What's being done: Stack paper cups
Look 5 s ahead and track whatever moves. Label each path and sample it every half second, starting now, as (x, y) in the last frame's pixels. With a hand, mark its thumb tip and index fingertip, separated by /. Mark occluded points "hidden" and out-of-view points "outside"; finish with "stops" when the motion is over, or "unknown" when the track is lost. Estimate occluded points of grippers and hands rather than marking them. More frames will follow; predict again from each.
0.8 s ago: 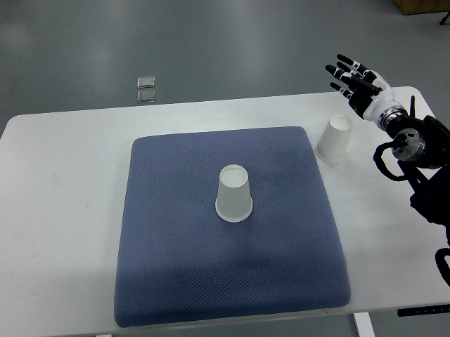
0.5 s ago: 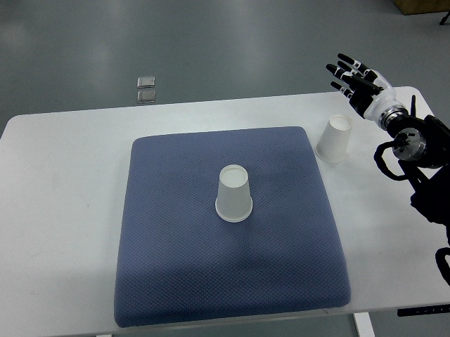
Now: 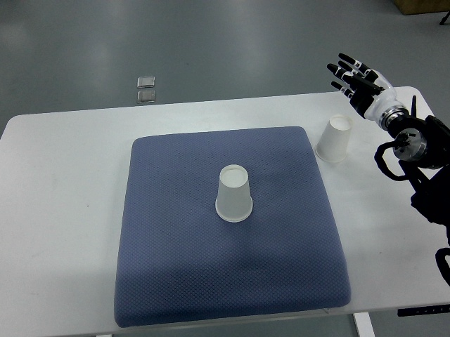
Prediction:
white paper cup: (335, 139) (335, 139) (335, 139) (335, 139) (335, 139) (335, 139) (335, 139) (335, 139) (334, 127) (316, 75) (278, 99)
right robot hand: (344, 77)/(340, 55) (349, 71)/(343, 48) (353, 65)/(347, 41) (343, 86)/(337, 58) (319, 128)/(315, 100) (328, 136)/(320, 108) (337, 139)/(328, 112) (344, 141)/(334, 114) (342, 127)/(332, 103) (329, 75)/(318, 46) (294, 96)/(275, 68)

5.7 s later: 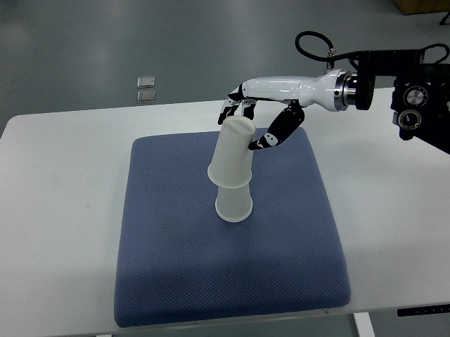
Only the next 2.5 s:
white paper cup: (232, 153) (230, 158) (237, 160) (234, 167) (233, 190) (233, 190)
right robot hand: (250, 147)/(219, 123) (246, 152)/(216, 129) (252, 155)/(221, 133) (250, 164)/(220, 141) (253, 167)/(221, 142) (264, 100)/(255, 66)

